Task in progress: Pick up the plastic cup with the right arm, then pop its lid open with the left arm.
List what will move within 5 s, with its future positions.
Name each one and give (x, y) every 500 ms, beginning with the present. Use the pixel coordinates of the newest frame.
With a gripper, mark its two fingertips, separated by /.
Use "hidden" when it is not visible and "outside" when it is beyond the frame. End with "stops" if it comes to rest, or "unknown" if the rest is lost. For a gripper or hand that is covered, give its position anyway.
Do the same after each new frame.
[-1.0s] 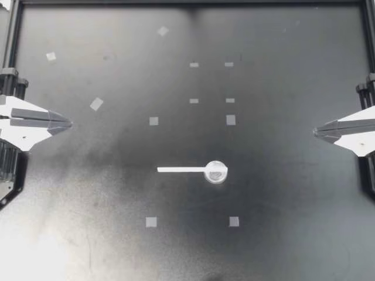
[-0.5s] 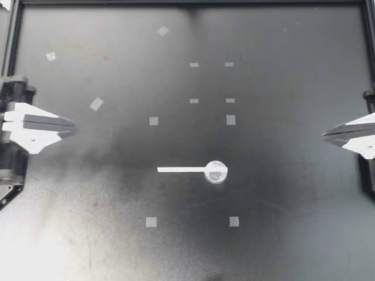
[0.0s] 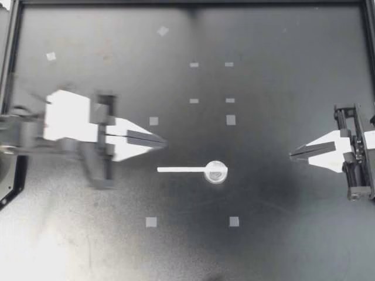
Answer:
clear plastic cup with lid: (216, 172) (216, 172) (216, 172) (216, 172) (216, 172) (216, 173) (215, 174) (216, 177) (214, 173) (223, 167) (225, 166)
robot's left gripper: (158, 142)/(158, 142) (195, 153)/(195, 153) (201, 156)/(201, 156) (206, 164)/(206, 164) (207, 169)/(207, 169) (206, 170)/(206, 170) (206, 170)/(206, 170) (205, 171)/(205, 171) (203, 171)/(203, 171) (180, 129)/(181, 129) (191, 150)/(191, 150)
robot's right gripper: (297, 153)/(297, 153) (295, 166)/(294, 162) (265, 185)/(263, 158) (238, 190)/(238, 160) (231, 191)/(232, 160) (226, 192)/(227, 160) (220, 192)/(221, 159) (218, 192)/(219, 160) (217, 183)/(218, 167) (225, 176)/(225, 158) (229, 176)/(226, 156)

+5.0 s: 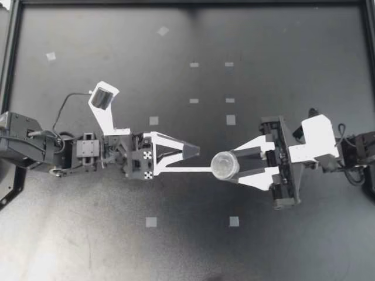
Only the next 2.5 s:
clear plastic cup with lid: (225, 166) (221, 163) (215, 165) (216, 166) (219, 163) (222, 160)
robot's left gripper: (191, 150)/(191, 150) (190, 164)/(187, 166) (196, 165)/(193, 168) (195, 167)/(192, 170) (190, 160)/(184, 178) (184, 149)/(181, 194)
robot's right gripper: (229, 176)/(226, 156) (225, 174)/(223, 152) (218, 175)/(215, 154) (217, 176)/(215, 156) (221, 178)/(219, 159) (226, 171)/(225, 154)

